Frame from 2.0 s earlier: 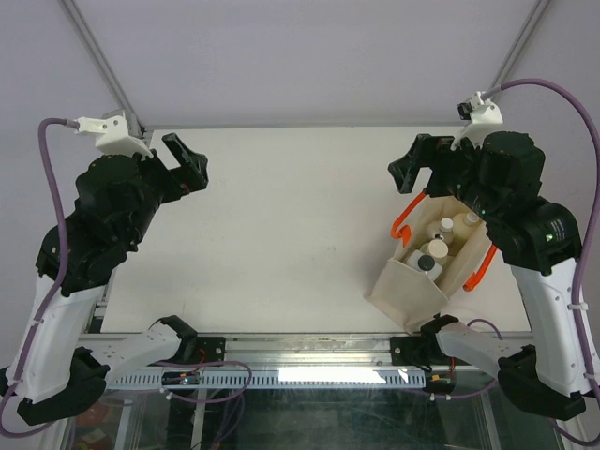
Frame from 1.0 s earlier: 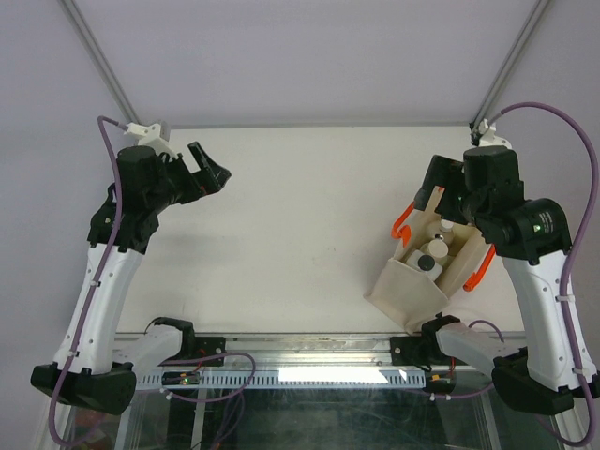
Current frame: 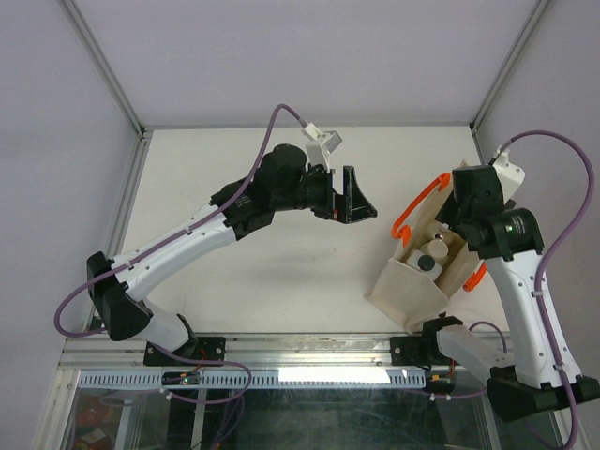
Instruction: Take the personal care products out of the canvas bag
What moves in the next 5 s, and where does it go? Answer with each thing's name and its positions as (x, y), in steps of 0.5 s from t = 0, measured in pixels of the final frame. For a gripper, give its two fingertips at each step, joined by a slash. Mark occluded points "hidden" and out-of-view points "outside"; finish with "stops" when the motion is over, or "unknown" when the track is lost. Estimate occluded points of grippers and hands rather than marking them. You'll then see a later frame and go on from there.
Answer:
beige pump bottle: hidden (462, 230) (462, 230) hidden hidden hidden (471, 202) (454, 185) (400, 160) (335, 168) (325, 169)
robot's left gripper: (349, 205)/(375, 211) (296, 176)/(323, 180) (290, 179)/(317, 184) (287, 178)/(314, 184) (281, 179)/(308, 185) (279, 190)/(305, 193) (278, 203)/(304, 202) (282, 205)/(307, 202) (284, 195)/(310, 193) (259, 182)/(289, 179) (246, 179)/(278, 174)
robot's right gripper: (451, 214)/(475, 227) (461, 215)/(477, 224) (468, 210)/(483, 219) (467, 211)/(483, 219) (468, 208)/(479, 211) (470, 196)/(482, 199) (479, 177)/(492, 180) (474, 155)/(487, 158) (410, 114)/(422, 114) (327, 145)/(336, 143) (316, 140)/(325, 138)

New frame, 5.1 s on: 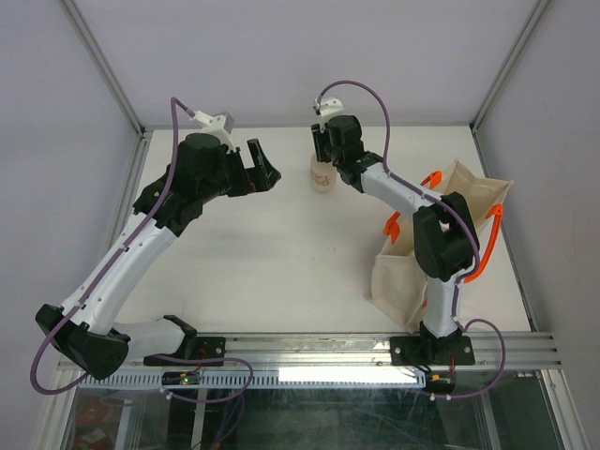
silver bottle with white cap: hidden hidden (439, 235) (439, 235) (439, 235) hidden hidden hidden (448, 232) (454, 218) (441, 188)
robot's left gripper: (246, 179)/(278, 174) (246, 180)/(277, 174) (252, 195)/(281, 190) (267, 211)/(291, 205) stops
robot's right gripper: (316, 144)/(325, 141) (318, 152)/(329, 148) (343, 142)/(380, 136) (409, 205)/(448, 209) (439, 223)/(464, 233) (435, 226)/(454, 234) (436, 218)/(451, 223) (440, 217)/(450, 219) (450, 207)/(462, 210) (467, 183)/(479, 186) (456, 140)/(470, 141)

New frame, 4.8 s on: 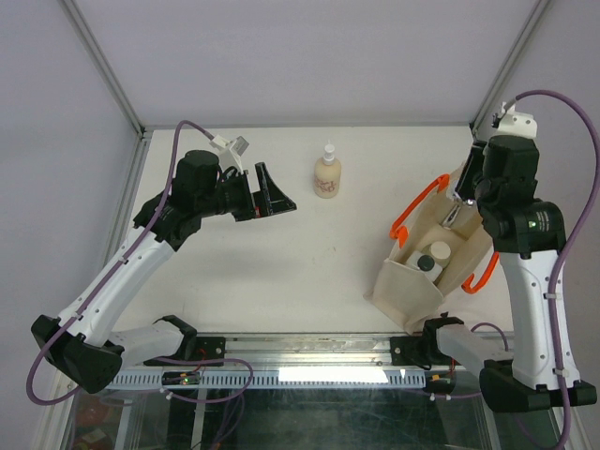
silver bottle with white cap: (458, 207) (421, 166) (361, 176) (311, 191) stops
robot's left gripper: (271, 210)/(295, 205) (272, 210)/(296, 205) (263, 197)/(290, 193) (251, 201)/(281, 197) (247, 194)/(278, 190) (249, 195)/(280, 190) (249, 200)/(278, 197) (269, 215)/(294, 212) (353, 231)/(380, 234) (380, 247)/(406, 254) (364, 276)/(389, 284)
robot's right gripper: (468, 173)/(481, 176) (433, 129)/(446, 129) (350, 151)/(361, 148) (308, 168)/(317, 165) (300, 170)/(309, 167) (301, 175)/(309, 170) (297, 165)/(329, 154) (382, 192)/(423, 193) (426, 242)/(452, 249) (416, 274)/(429, 278) (399, 288)/(412, 296)

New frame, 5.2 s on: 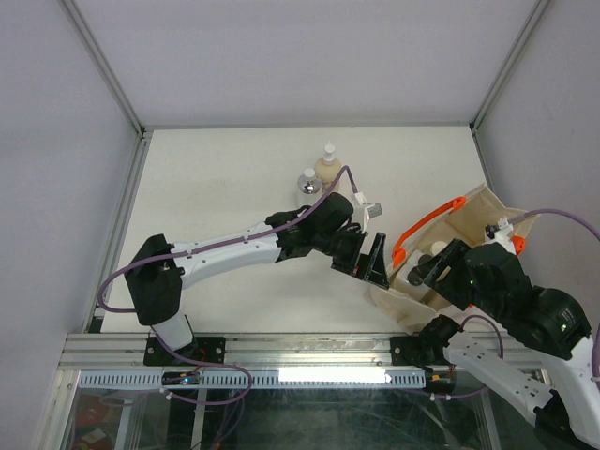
canvas bag with orange handles: (448, 260) (448, 260) (446, 259) (445, 257) (446, 258) (445, 257) (441, 253) (438, 250) stops
green bottle with cream cap: (433, 259) hidden hidden hidden hidden (437, 245) (441, 240) (437, 230) (414, 211) (366, 210) (307, 209)
robot's left gripper: (364, 277)/(388, 285) (363, 277)/(387, 286) (364, 275)/(388, 285) (366, 273)/(390, 284) (367, 275)/(391, 286) (366, 270)/(392, 282) (362, 258)/(390, 271) (351, 241)/(380, 254) (330, 225)/(360, 235) (290, 195)/(323, 199) (253, 182)/(290, 182)
robot's right gripper: (414, 269)/(433, 282) (431, 246)/(455, 259) (431, 243)/(455, 256) (424, 247)/(447, 259) (430, 249)/(446, 258) (433, 236)/(450, 244) (444, 225)/(464, 233) (447, 211)/(468, 218) (430, 190)/(450, 196) (373, 175)/(390, 177) (307, 193)/(323, 189)

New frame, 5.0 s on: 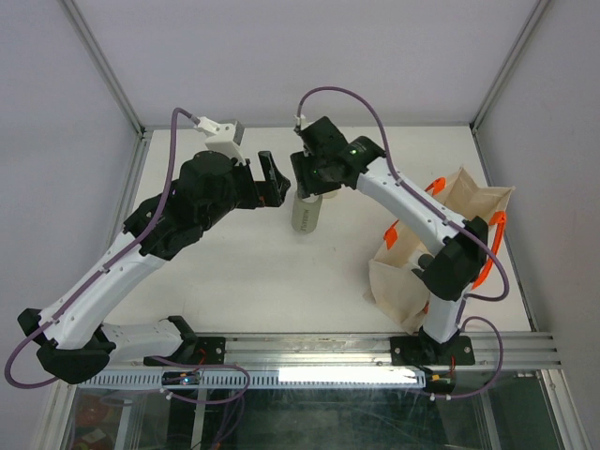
canvas bag with orange handles: (437, 250) (435, 250) (436, 252) (438, 253) (438, 253) (440, 253) (452, 266) (457, 273) (456, 271) (449, 264) (448, 262)
green bottle with cream cap: (307, 209) (293, 208) (292, 208) (292, 208) hidden (292, 208) stops
robot's left gripper: (251, 182)/(287, 182) (236, 185)/(274, 183) (233, 187)/(271, 184) (245, 201)/(280, 200) (312, 225)/(341, 228) (369, 245)/(395, 254) (359, 268)/(383, 279) (360, 274)/(385, 288) (359, 272)/(384, 286) (363, 267)/(388, 281) (365, 266)/(390, 281)
robot's right gripper: (302, 193)/(318, 189) (286, 197)/(301, 191) (280, 196)/(306, 185) (312, 190)/(345, 180) (395, 225)/(425, 225) (424, 269)/(437, 272) (399, 295)/(413, 301) (416, 262)/(441, 278) (412, 252)/(445, 264) (415, 247)/(447, 262) (405, 260)/(437, 278)

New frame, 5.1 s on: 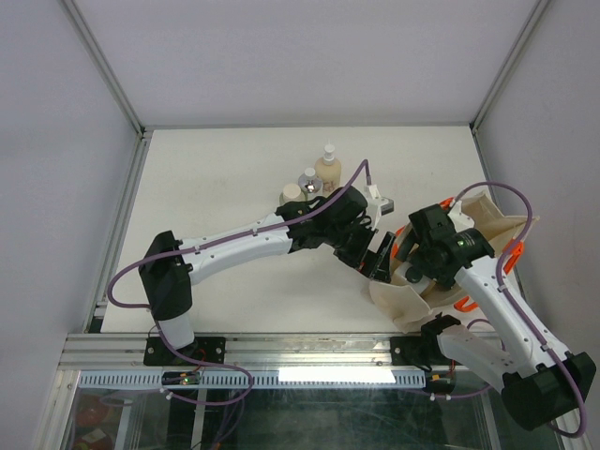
canvas bag with orange handles: (448, 262) (447, 261) (442, 256) (437, 251) (437, 251) (437, 251) (439, 252) (443, 256) stops
white bottle with dark cap: (422, 270) (424, 266) (431, 256) (438, 239) (409, 203) (337, 209) (269, 237) (270, 229) stops
robot's left gripper: (365, 266)/(389, 281) (362, 265)/(388, 281) (360, 251)/(387, 266) (341, 222)/(372, 235) (301, 182)/(336, 189) (244, 160)/(282, 159) (199, 157)/(238, 148) (198, 159)/(237, 150) (205, 160)/(244, 153) (235, 177)/(271, 175) (334, 209)/(364, 216)
robot's right gripper: (406, 260)/(436, 278) (415, 251)/(442, 268) (428, 234)/(458, 250) (439, 214)/(475, 222) (395, 177)/(427, 174) (301, 221)/(326, 208) (256, 227)/(277, 211) (258, 225)/(279, 210) (253, 210)/(280, 193) (333, 204)/(370, 193) (411, 248)/(434, 251)

